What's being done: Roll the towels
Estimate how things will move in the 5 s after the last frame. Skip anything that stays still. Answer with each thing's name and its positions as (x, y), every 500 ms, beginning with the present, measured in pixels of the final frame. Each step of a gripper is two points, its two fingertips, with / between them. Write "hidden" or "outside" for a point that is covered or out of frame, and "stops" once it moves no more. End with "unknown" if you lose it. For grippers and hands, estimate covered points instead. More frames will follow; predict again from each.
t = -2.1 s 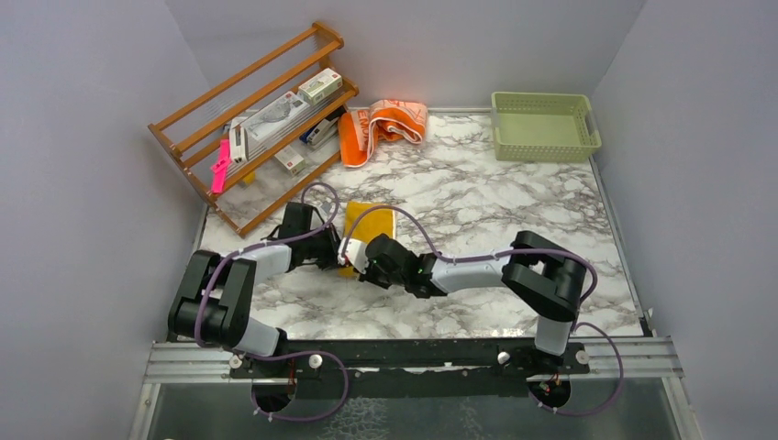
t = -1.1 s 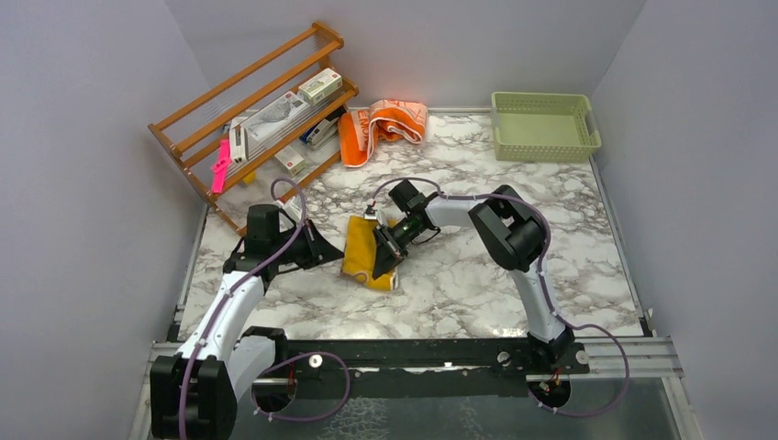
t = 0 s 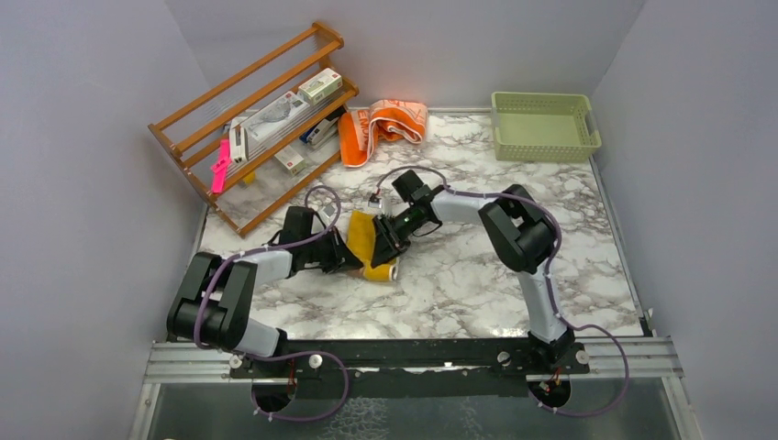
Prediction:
yellow and brown towel: (372, 247) (371, 244) (371, 244) (371, 243) (370, 252) (368, 252) (373, 247) (374, 244) (376, 234) stops
robot's left gripper: (361, 264)/(361, 264) (363, 262)/(363, 262) (364, 262)/(364, 262) (356, 257)/(356, 257) (345, 236)/(346, 235) (345, 242)/(347, 242) (363, 257)/(364, 257) (364, 258)/(365, 258) (368, 247)/(369, 246) stops
robot's right gripper: (373, 265)/(377, 265) (358, 292)/(364, 274) (369, 278)/(373, 265) (368, 270)/(369, 268) (369, 279)/(370, 278) (369, 269)/(370, 269) (373, 261)/(373, 261) (372, 257)/(375, 259) (372, 262)/(381, 249) stops

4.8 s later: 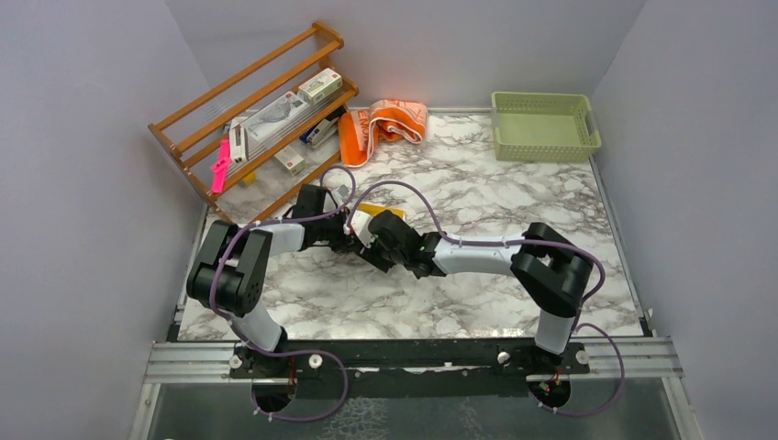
yellow and brown towel: (377, 231) (377, 229) (373, 243) (368, 276) (368, 275) stops
robot's left gripper: (370, 247)/(370, 247) (368, 246)/(368, 246) (334, 222)/(334, 221) (330, 230)/(331, 229) (352, 271)/(353, 270) (354, 270)/(355, 270) (353, 267)/(353, 267) (353, 266)/(353, 266) (349, 262)/(350, 262) (333, 228)/(336, 227) (345, 257)/(347, 256)
robot's right gripper: (372, 257)/(381, 240) (372, 258)/(380, 246) (370, 258)/(372, 255) (371, 292)/(372, 291) (373, 287)/(374, 288) (370, 279)/(376, 280) (370, 283)/(375, 268) (367, 294)/(369, 277) (365, 291)/(366, 288) (366, 283)/(366, 281) (370, 282)/(370, 282)

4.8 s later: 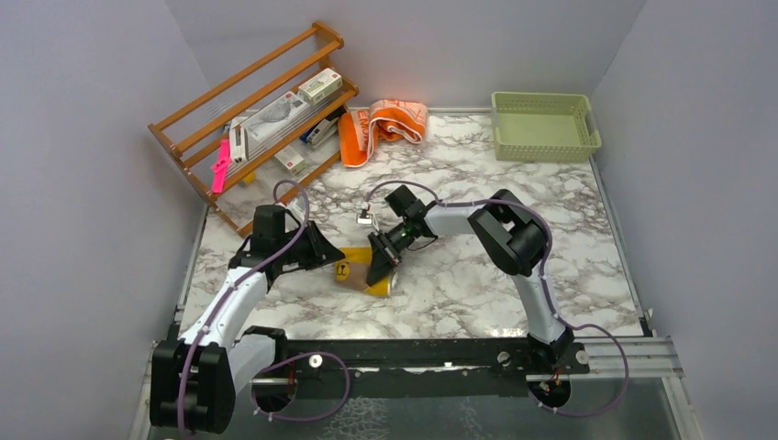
yellow and brown towel: (365, 271) (364, 270) (364, 269) (365, 268) (365, 265) (363, 258) (363, 252) stops
robot's left gripper: (342, 256)/(344, 255) (355, 263)/(357, 263) (356, 265)/(358, 265) (357, 260)/(359, 260) (358, 258)/(359, 258) (340, 239)/(343, 237) (329, 248)/(338, 243) (334, 264)/(354, 249) (336, 254)/(352, 236) (339, 259)/(352, 238) (337, 264)/(347, 240)
robot's right gripper: (369, 283)/(369, 283) (369, 281)/(370, 281) (368, 261)/(371, 257) (365, 286)/(367, 275) (364, 278)/(366, 267) (358, 269)/(359, 267) (363, 253)/(364, 252) stops

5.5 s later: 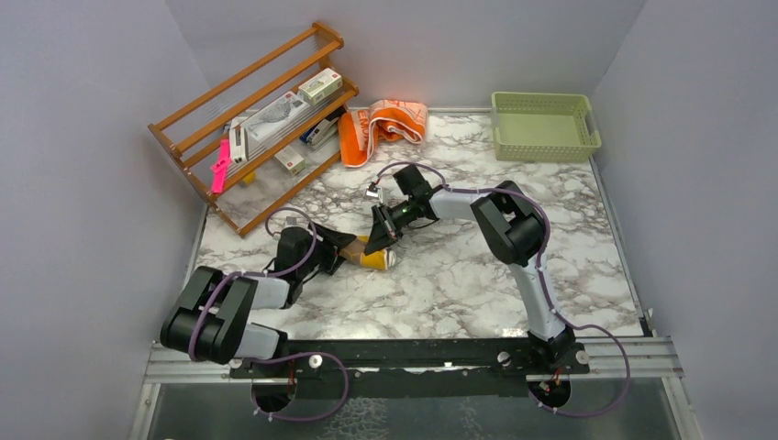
yellow and brown towel: (367, 252) (364, 248) (361, 244) (357, 241) (355, 234) (353, 227) (351, 216) (445, 94) (491, 78) (507, 110) (511, 118)
robot's left gripper: (348, 251)/(354, 236) (355, 243)/(358, 238) (348, 215)/(352, 210) (340, 230)/(345, 225) (338, 222)/(342, 217) (336, 222)/(341, 216) (334, 210)/(344, 199) (304, 157)/(333, 141) (318, 161)/(347, 152) (334, 153)/(360, 148) (352, 134)/(379, 133)
robot's right gripper: (366, 255)/(366, 255) (367, 250)/(371, 250) (375, 226)/(387, 209) (354, 244)/(370, 215) (339, 247)/(356, 217) (343, 236)/(362, 212) (355, 218)/(358, 214) (454, 76)/(460, 74) (490, 100)/(495, 99) (508, 128)/(513, 129) (509, 125)/(513, 126)

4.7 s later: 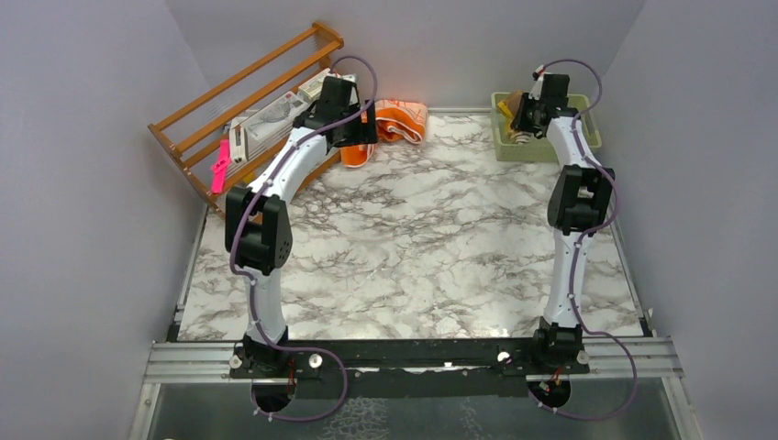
yellow and brown towel: (513, 117) (510, 119) (509, 123) (508, 124) (505, 124) (504, 124) (504, 124) (503, 124) (499, 126) (491, 130) (492, 130)
green plastic basket: (545, 126) (545, 126) (545, 126) (545, 126) (541, 126) (540, 126) (540, 126) (538, 126) (533, 127) (521, 128) (522, 128)
robot's left gripper: (346, 140)/(374, 138) (352, 132)/(378, 132) (365, 133)/(370, 133) (368, 132)/(369, 132) (369, 133)/(369, 133) (368, 133)/(368, 133) (368, 133)/(369, 133) (369, 135)/(369, 135) (368, 140)/(368, 140) (367, 118)/(368, 118) (338, 63)/(339, 63)
robot's right gripper: (511, 126)/(516, 127) (506, 129)/(511, 130) (499, 128)/(514, 131) (501, 130)/(517, 133) (493, 128)/(508, 131) (498, 115)/(510, 118) (520, 104)/(522, 105) (514, 125)/(515, 125) (502, 124)/(503, 125) (507, 90)/(535, 95) (476, 97)/(505, 97)

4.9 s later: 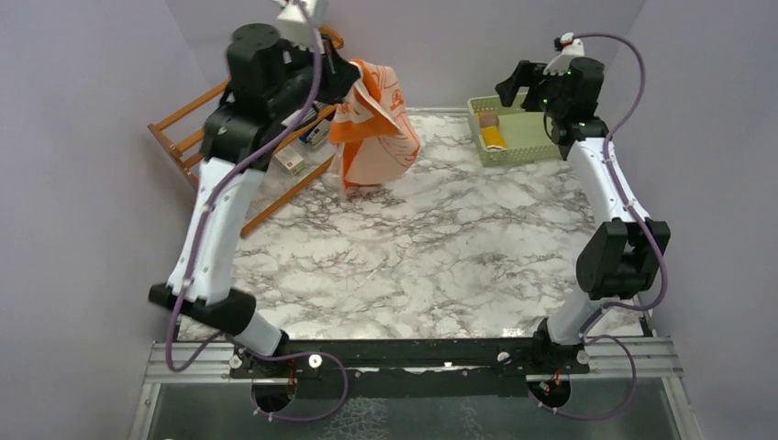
yellow and brown towel: (491, 130) (496, 131) (501, 131) (508, 130) stops
orange and white towel: (373, 126) (372, 171) (371, 216) (365, 222) (347, 216) (336, 213) (334, 239) (370, 226) (394, 206) stops
green plastic basket: (521, 128) (526, 127) (531, 126) (539, 125) stops
robot's left gripper: (356, 68)/(356, 68) (356, 101)/(356, 101) (353, 116)/(353, 116) (325, 135)/(325, 135) (280, 138)/(280, 138) (274, 148)/(275, 148) (270, 178)/(270, 178) (280, 188)/(280, 188) (293, 183)/(311, 183) (298, 204)/(319, 202) (327, 206)/(345, 205)
robot's right gripper: (495, 88)/(527, 89) (437, 132)/(462, 131) (449, 128)/(476, 126) (442, 159)/(469, 153) (386, 297)/(405, 269) (381, 289)/(382, 287) (392, 251)/(393, 249) (449, 201)/(451, 200) (484, 192)/(510, 200) (415, 192)/(436, 182) (423, 194)/(444, 185)

